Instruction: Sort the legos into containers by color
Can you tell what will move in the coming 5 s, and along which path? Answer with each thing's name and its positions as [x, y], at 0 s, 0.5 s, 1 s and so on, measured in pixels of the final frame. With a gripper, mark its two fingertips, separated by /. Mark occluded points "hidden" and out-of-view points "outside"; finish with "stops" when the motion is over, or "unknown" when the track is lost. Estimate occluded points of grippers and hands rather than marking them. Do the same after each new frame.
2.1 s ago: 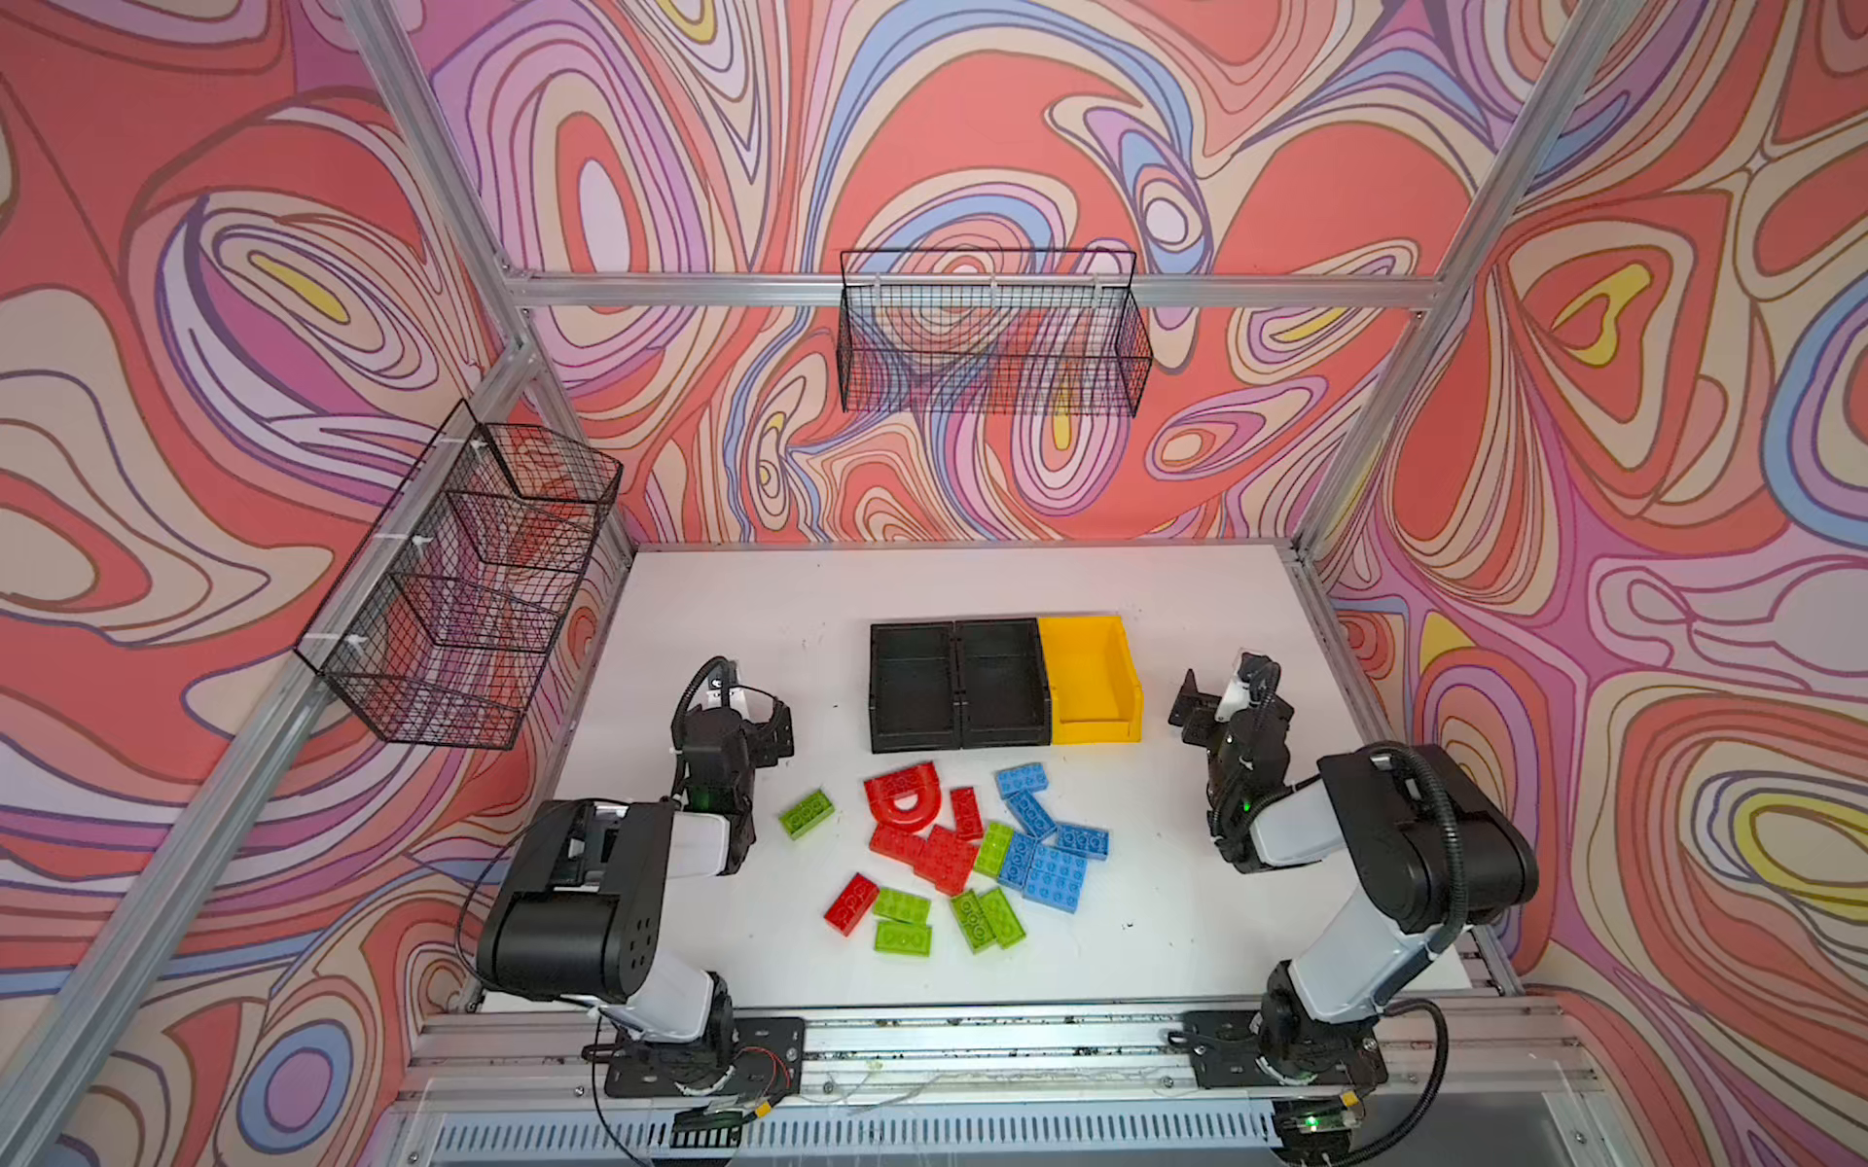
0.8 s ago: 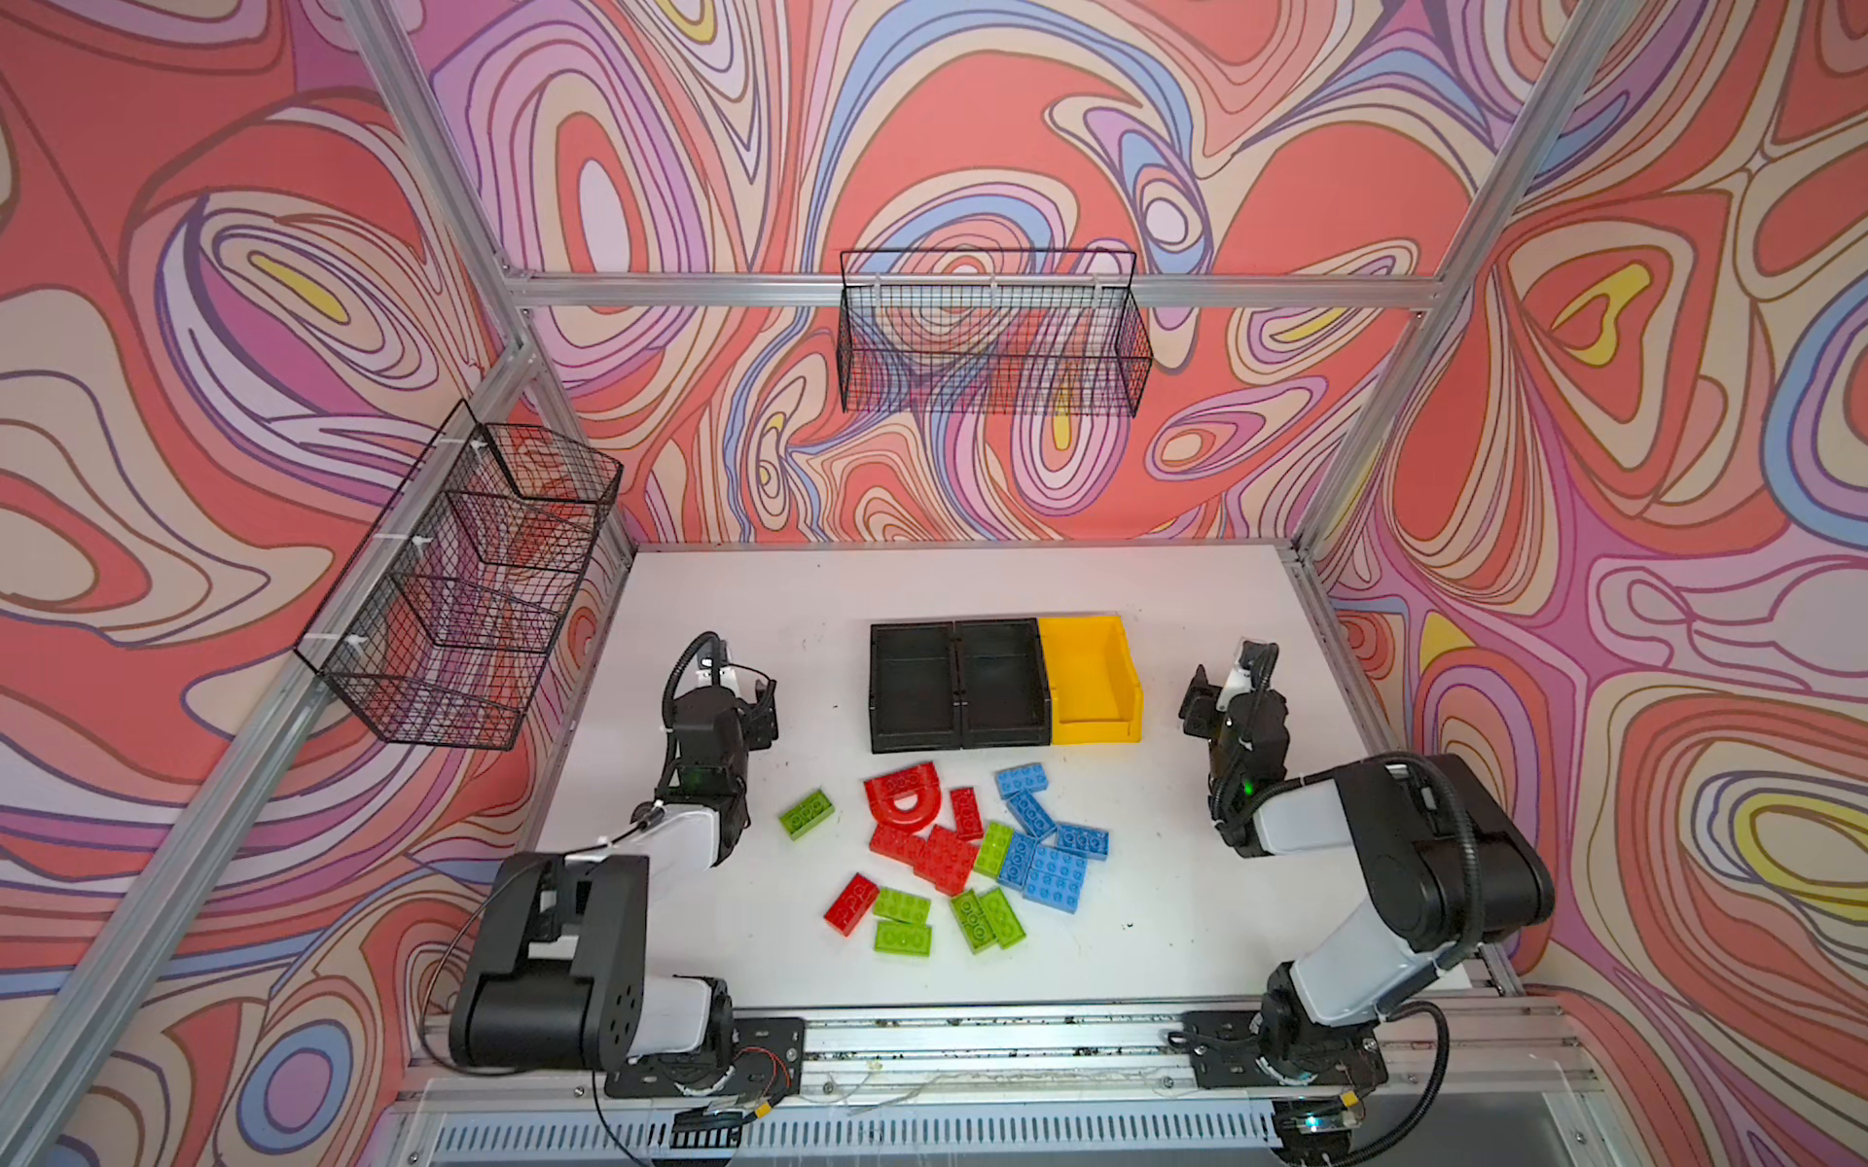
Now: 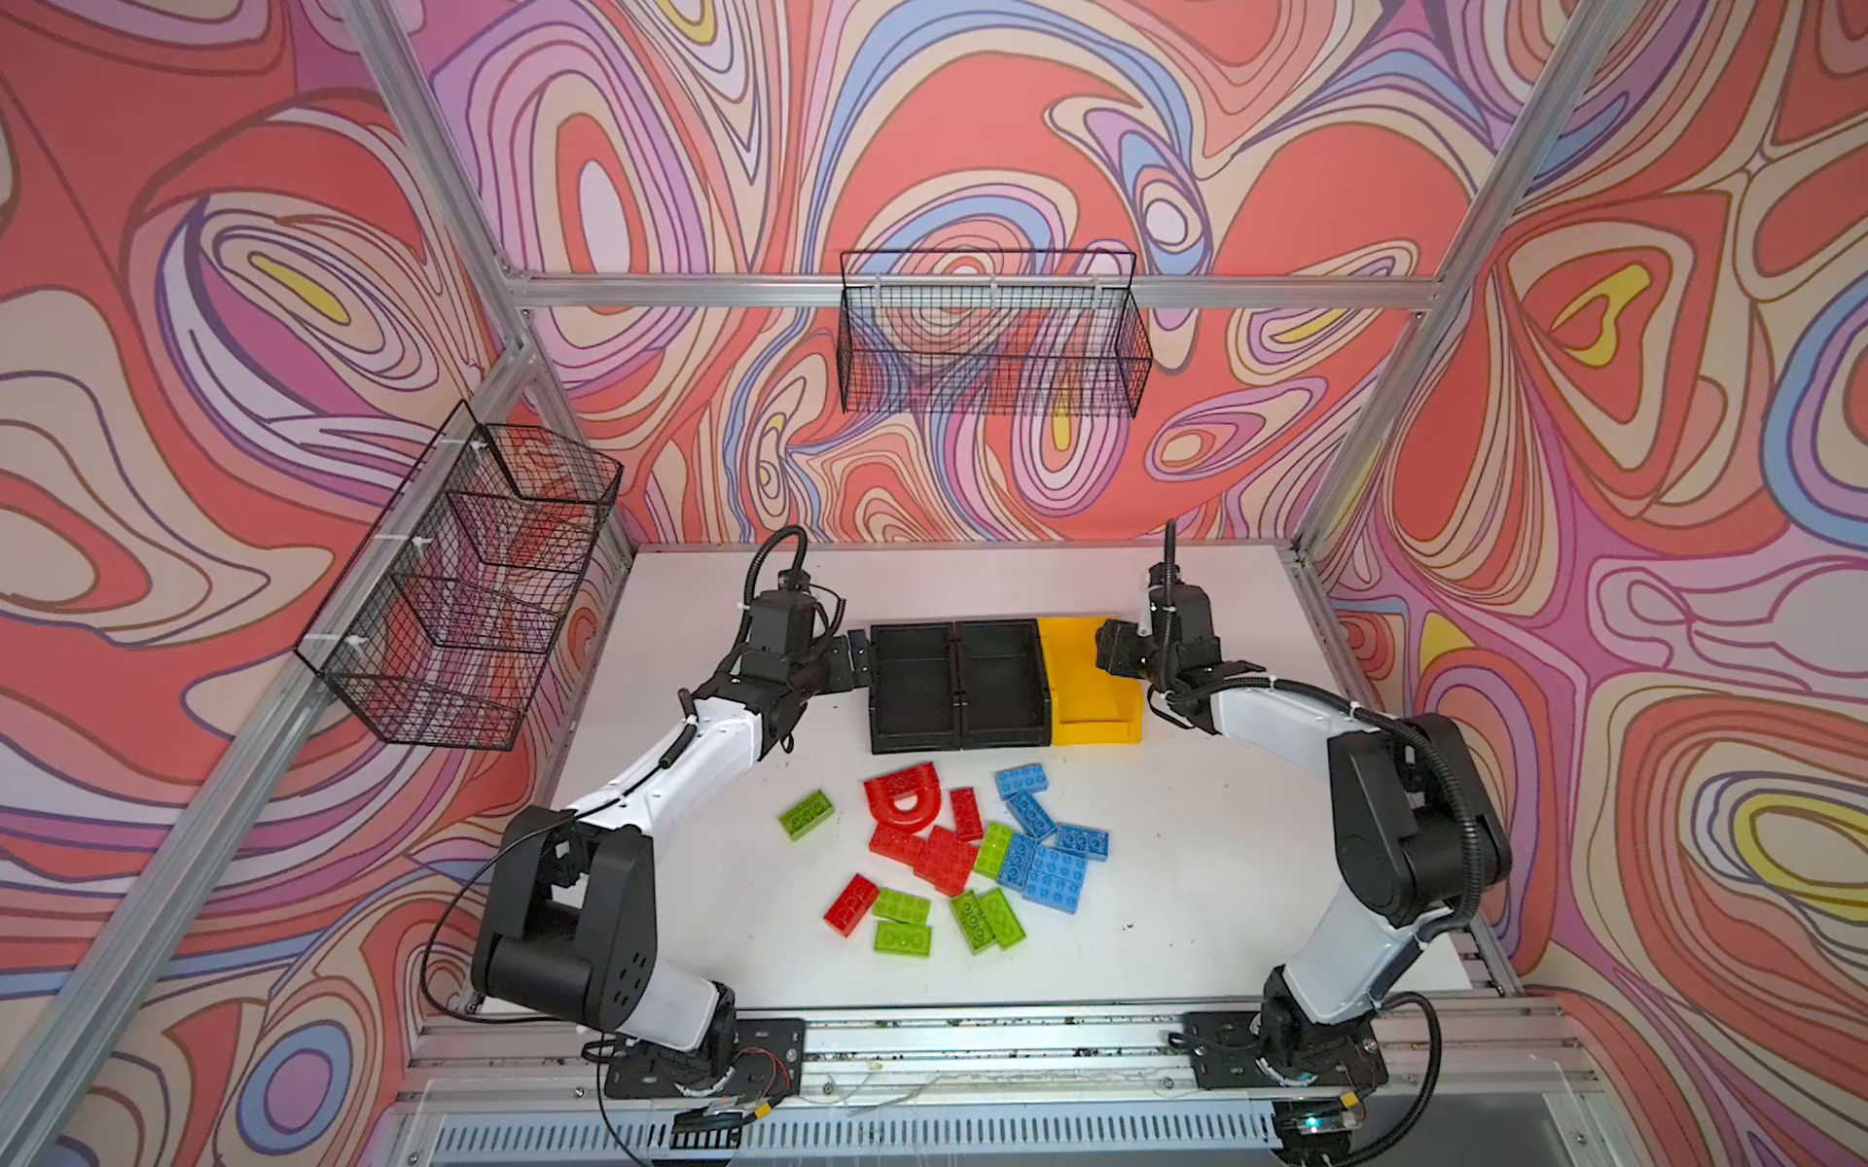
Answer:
robot's left gripper: [809, 655]/[869, 646] [832, 686]/[880, 676] [856, 684]/[875, 680] [859, 669]/[870, 666] stops
robot's right gripper: [1099, 633]/[1142, 640] [1086, 641]/[1123, 652] [1076, 639]/[1118, 645] [963, 760]/[998, 739] [936, 890]/[967, 861] [947, 912]/[978, 887] [951, 913]/[978, 892] [956, 900]/[985, 880] [955, 912]/[984, 892] [961, 898]/[979, 886] [1033, 709]/[1053, 707]

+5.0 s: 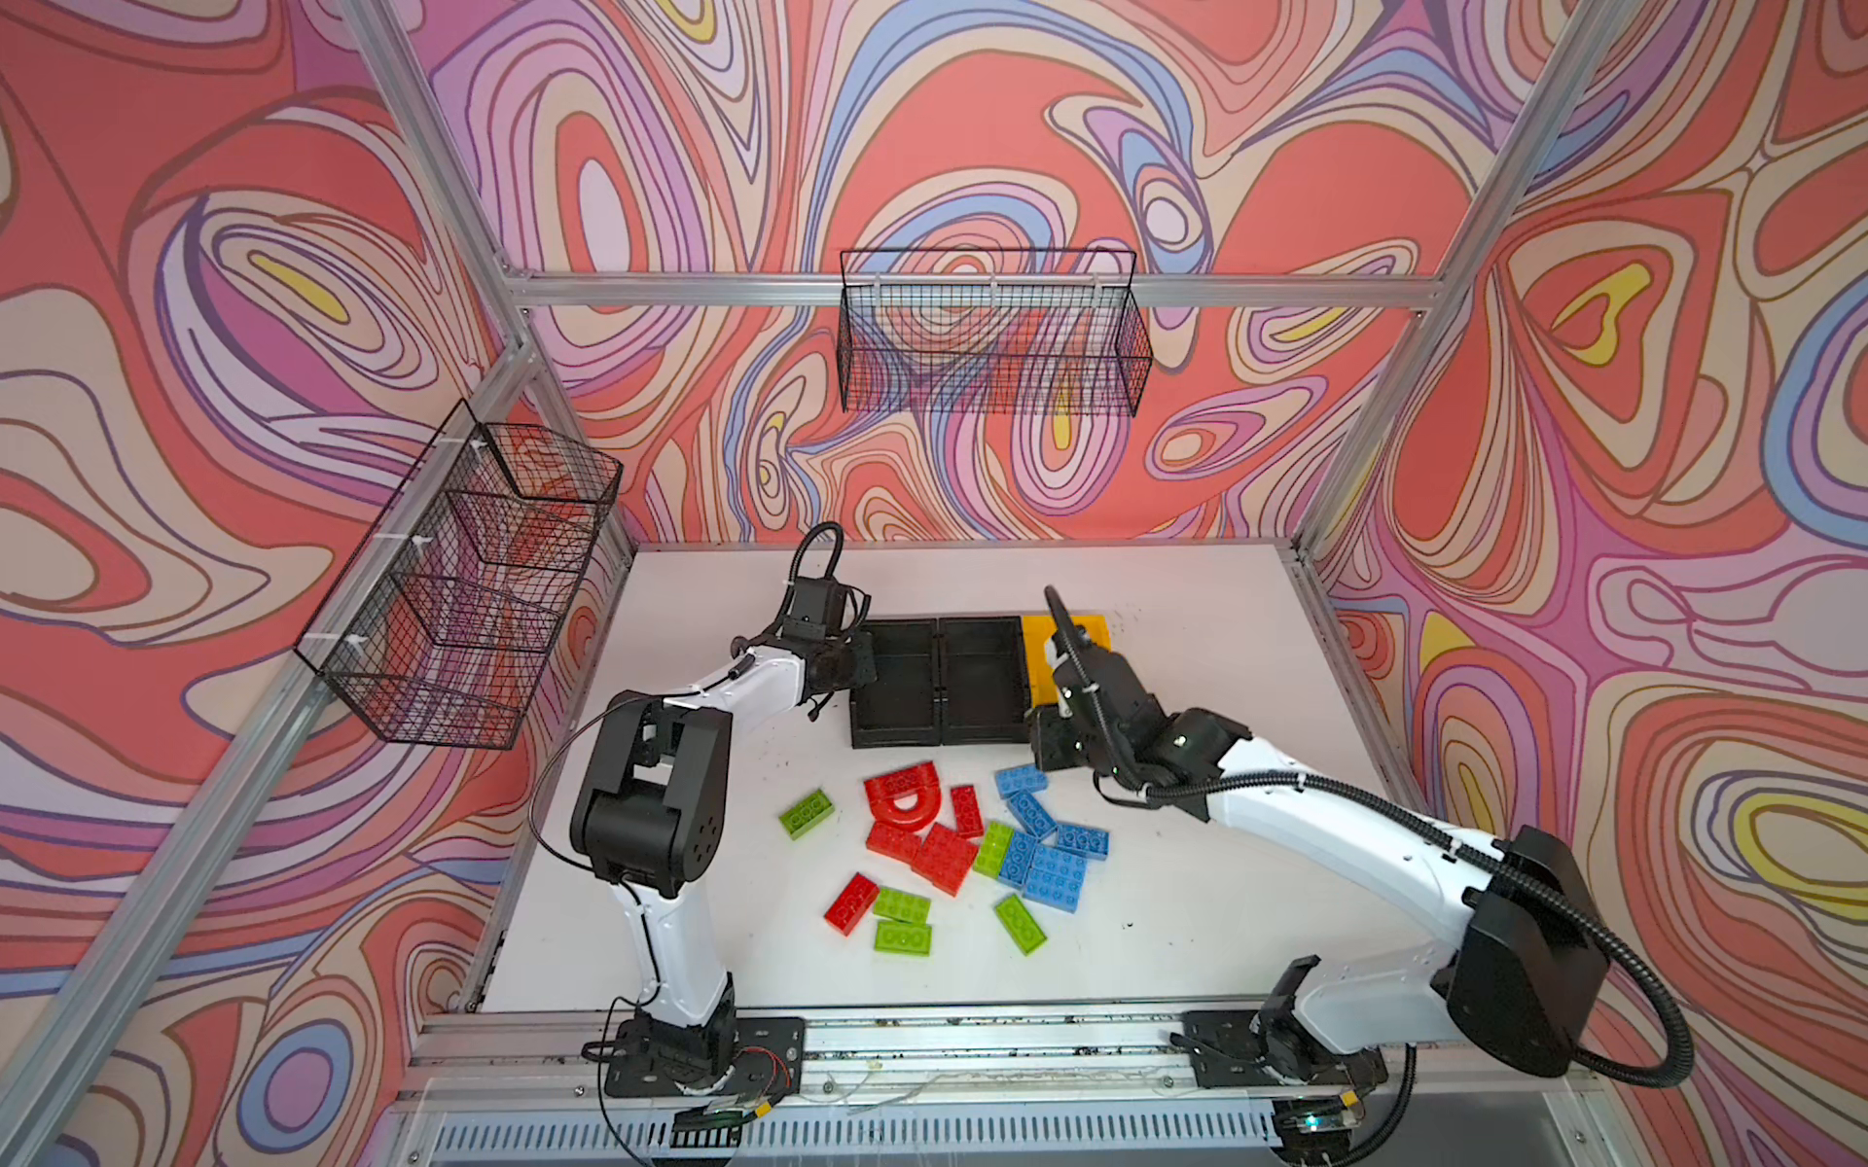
robot's right gripper: [1027, 725]/[1047, 722] [1043, 660]/[1061, 660] [1032, 661]/[1051, 661] [1029, 647]/[1059, 648] [1004, 729]/[1040, 719] [980, 892]/[1019, 865] [995, 930]/[1033, 904] [1005, 931]/[1029, 915] [1005, 878]/[1024, 868] [1074, 717]/[1094, 717] [1067, 672]/[1085, 670]

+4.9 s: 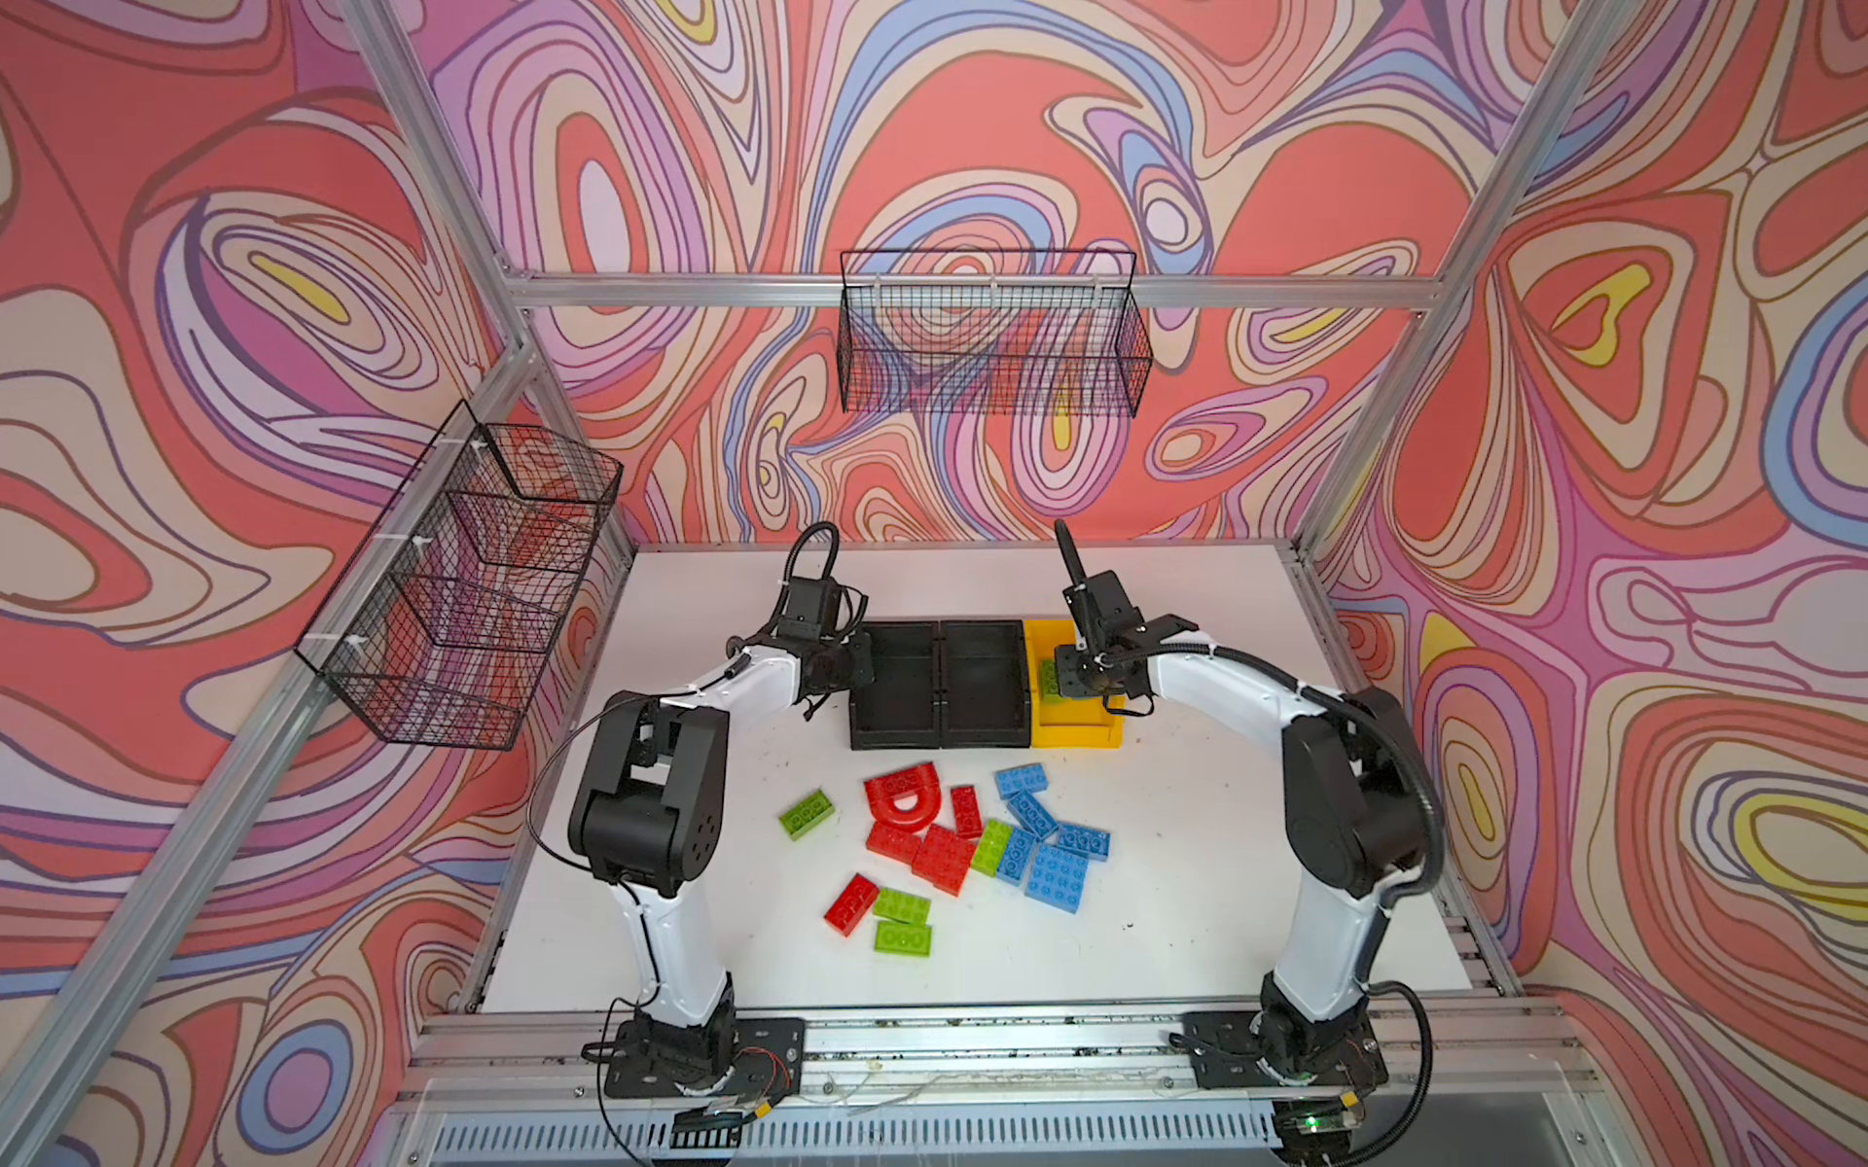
robot's right gripper: [1068, 675]/[1087, 674] [1064, 662]/[1083, 661] [1048, 671]/[1073, 670] [1052, 641]/[1090, 640] [983, 783]/[1020, 764] [957, 906]/[988, 881] [957, 918]/[992, 897] [974, 870]/[1016, 857] [968, 857]/[1010, 847] [989, 849]/[1011, 844] [1011, 769]/[1033, 768]

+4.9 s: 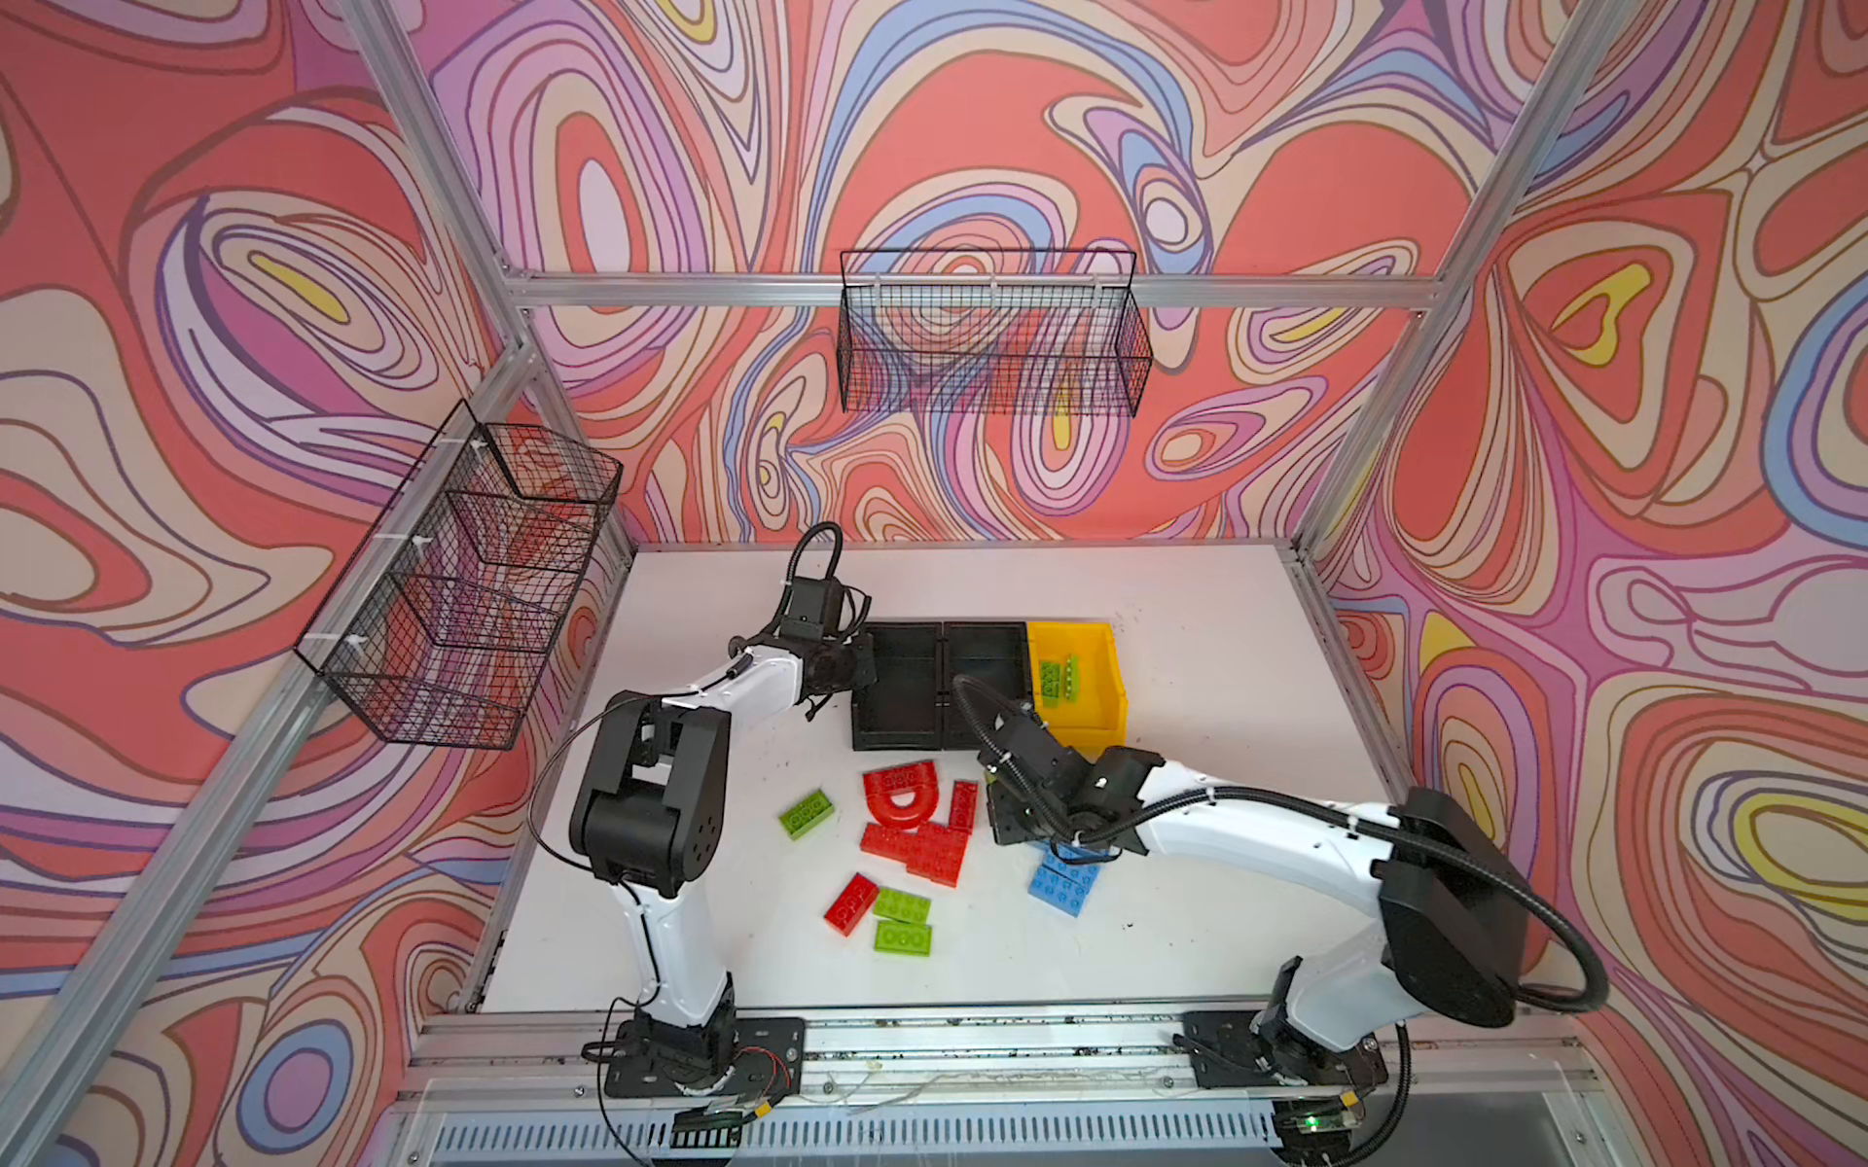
robot's right gripper: [997, 807]/[1018, 803] [1081, 674]/[1102, 674] [1070, 678]/[1091, 676] [1057, 660]/[1094, 657] [979, 726]/[1014, 713] [905, 893]/[929, 861] [900, 918]/[919, 887] [902, 919]/[920, 889] [900, 931]/[917, 900] [901, 921]/[913, 901] [918, 843]/[933, 826]

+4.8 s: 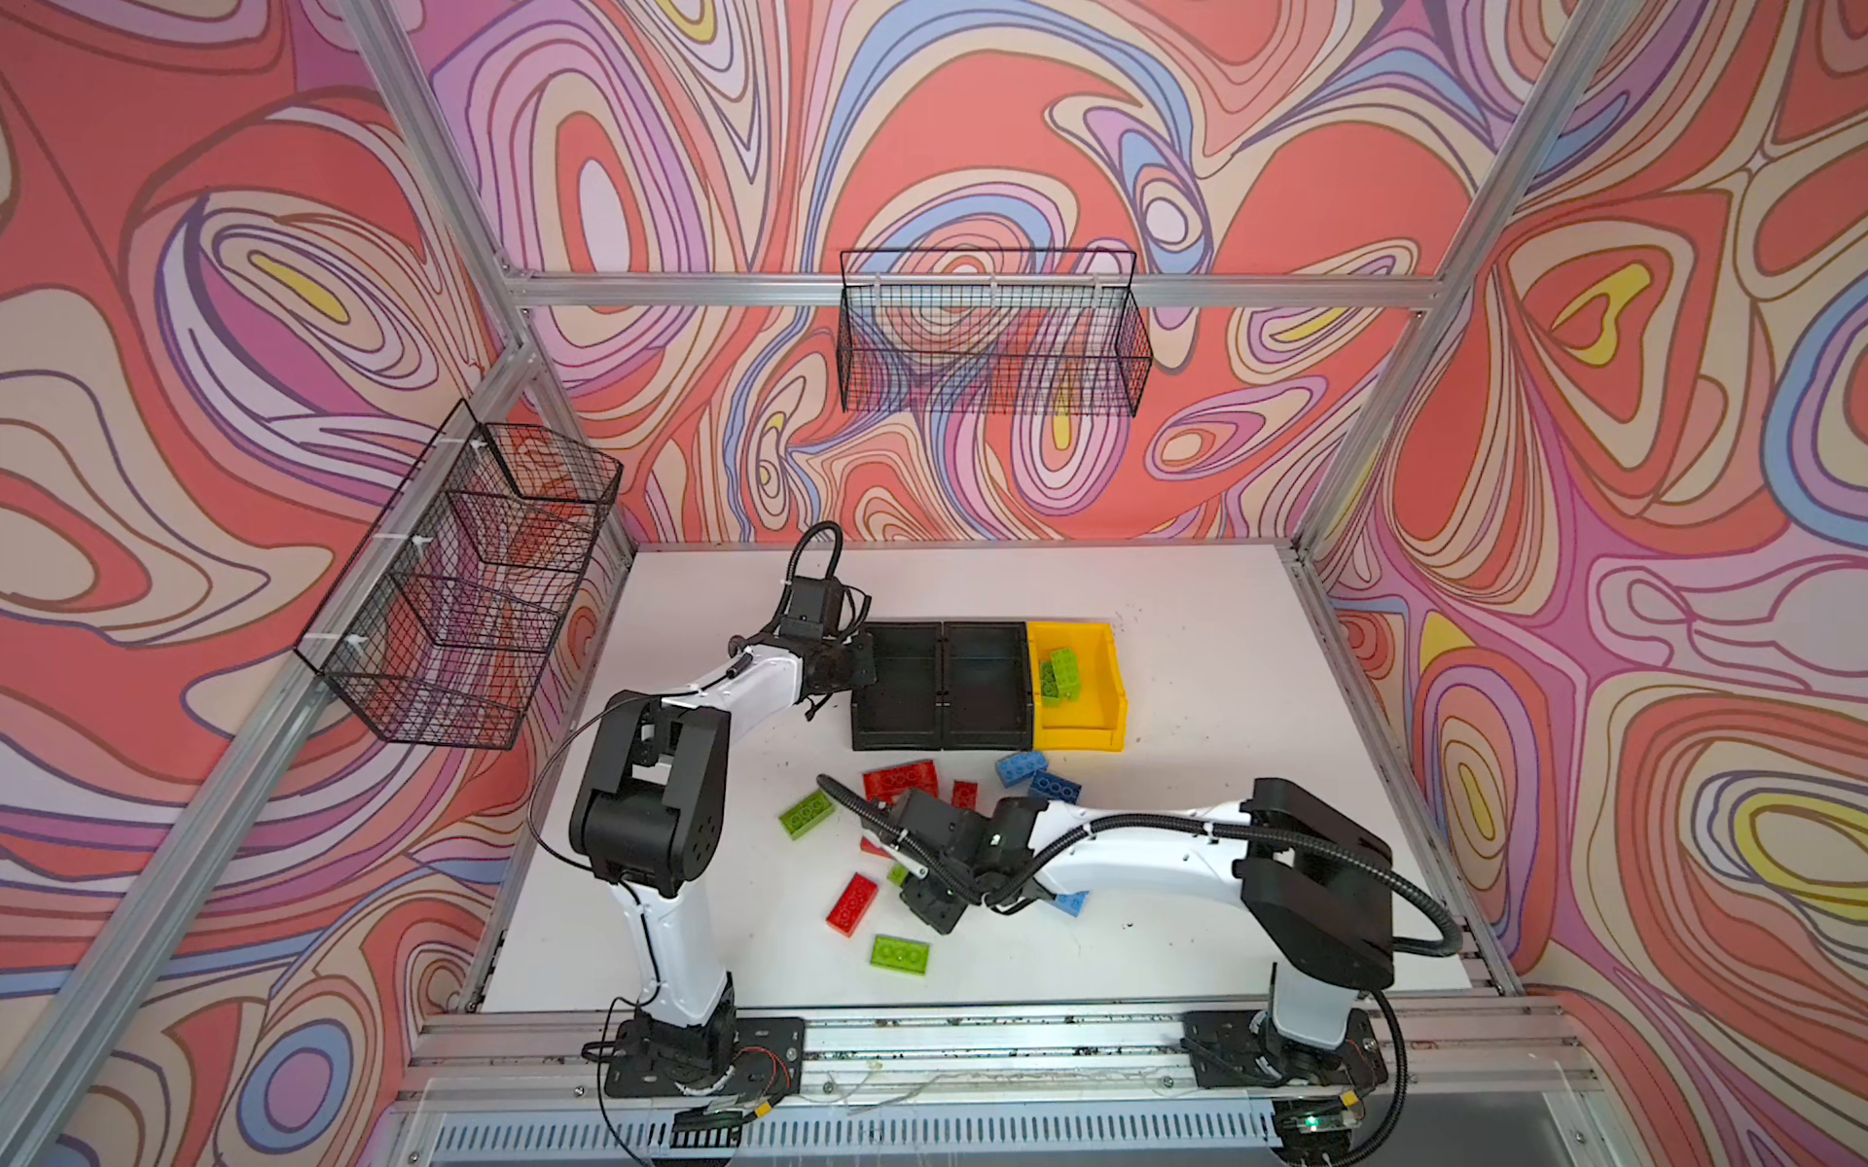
green lego brick: [914, 884] hidden hidden [1083, 677] stops
green lego brick: [899, 954] [899, 954] [899, 954] [899, 954] [899, 954] [899, 954] [899, 954] [901, 951] [929, 860] hidden hidden
robot's right gripper: [915, 896]/[928, 878] [999, 721]/[1018, 712] [1070, 683]/[1089, 680] [1066, 660]/[1095, 659] [1058, 658]/[1090, 653] [926, 838]/[949, 809] [905, 971]/[923, 927] [908, 979]/[921, 939] [917, 914]/[928, 894] [1030, 711]/[1048, 706] [1068, 677]/[1090, 677]

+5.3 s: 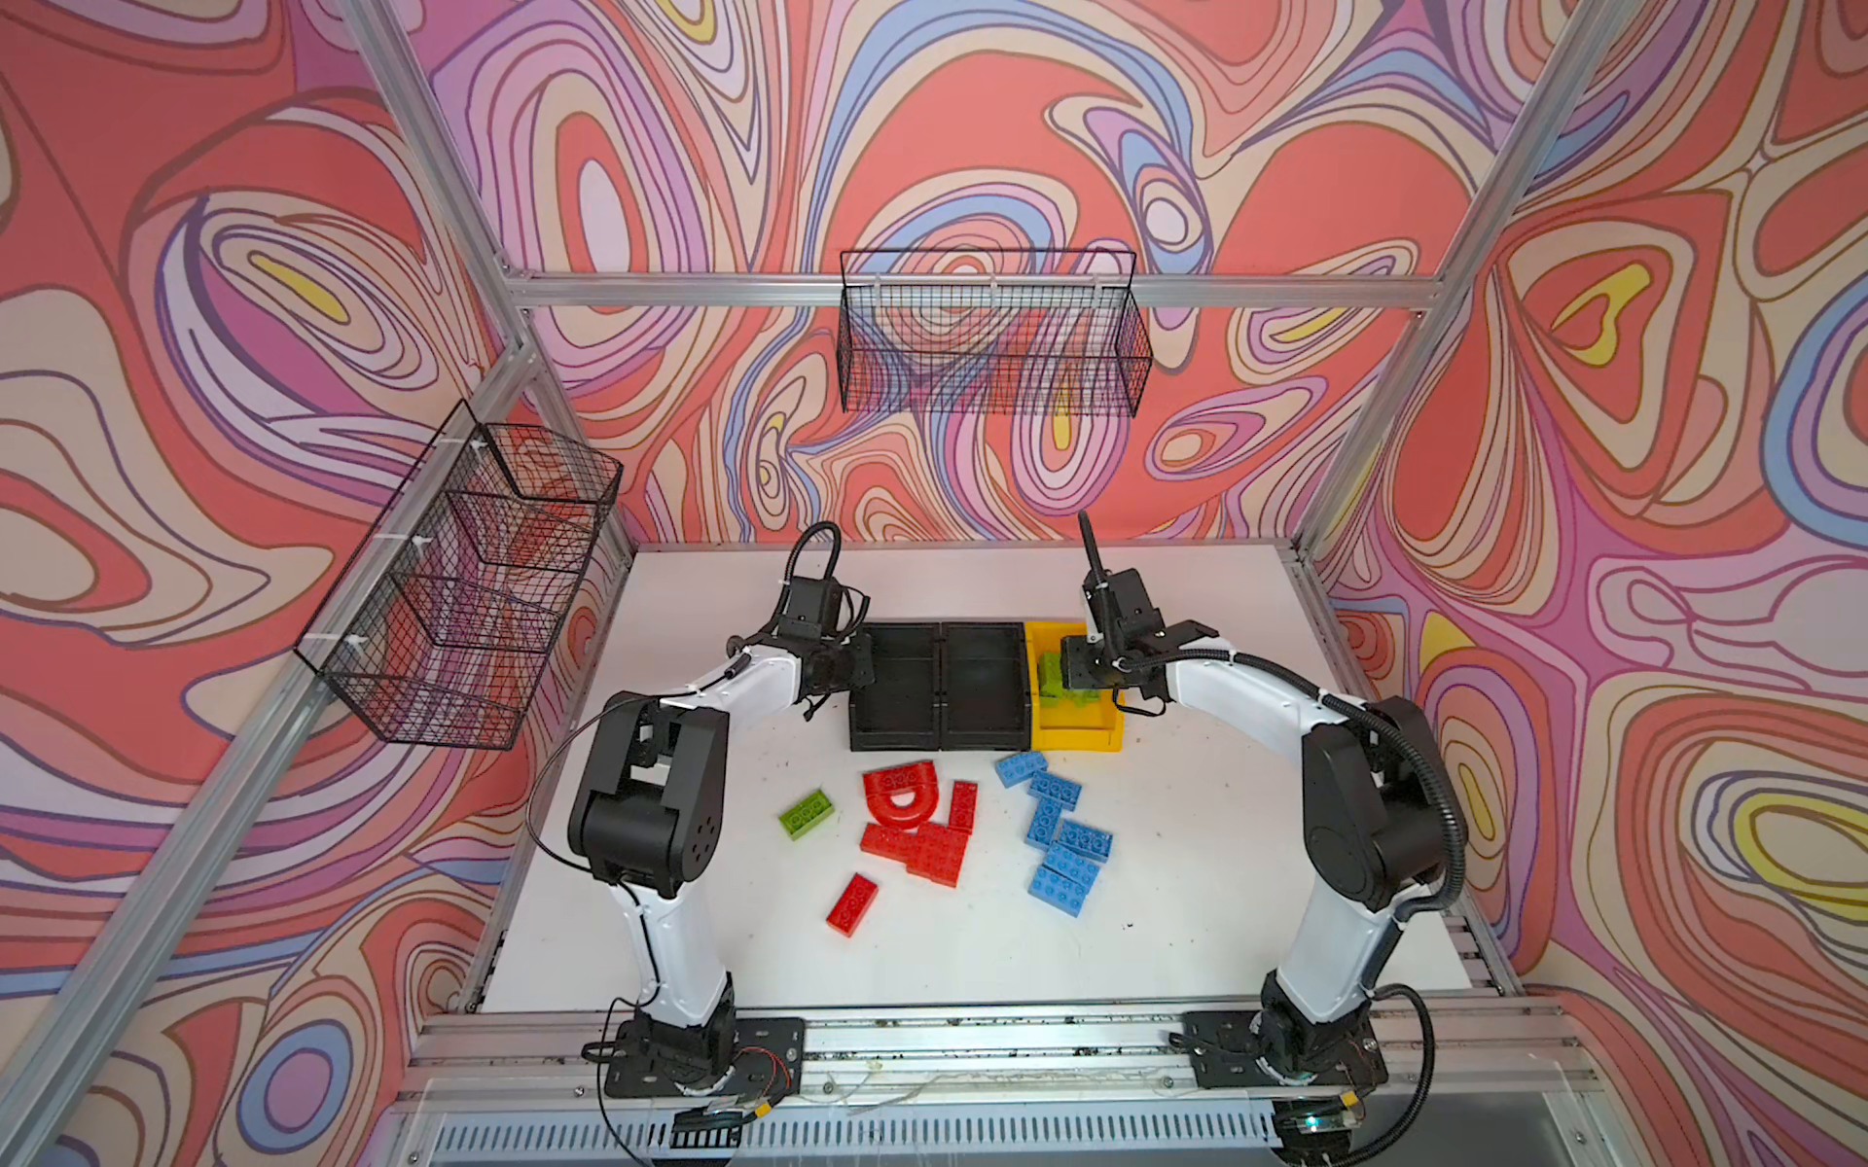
robot's left gripper: [863, 668]/[868, 667] [863, 668]/[867, 667] [845, 668]/[874, 663] [805, 690]/[842, 702] [784, 799]/[813, 823] [795, 795]/[823, 819] [808, 802]/[820, 812] [813, 751]/[829, 761] [961, 632]/[979, 639] [1072, 644]/[1089, 649] [1077, 664]/[1098, 669]
robot's right gripper: [1063, 664]/[1101, 662] [1097, 652]/[1126, 651] [1105, 665]/[1112, 665] [1127, 662]/[1131, 662] [1122, 661]/[1126, 662] [1118, 662]/[1122, 662] [1118, 662]/[1121, 662] [1108, 673]/[1112, 674] [1111, 682]/[1114, 684] [1107, 671]/[1111, 673] [1105, 668]/[1108, 670]

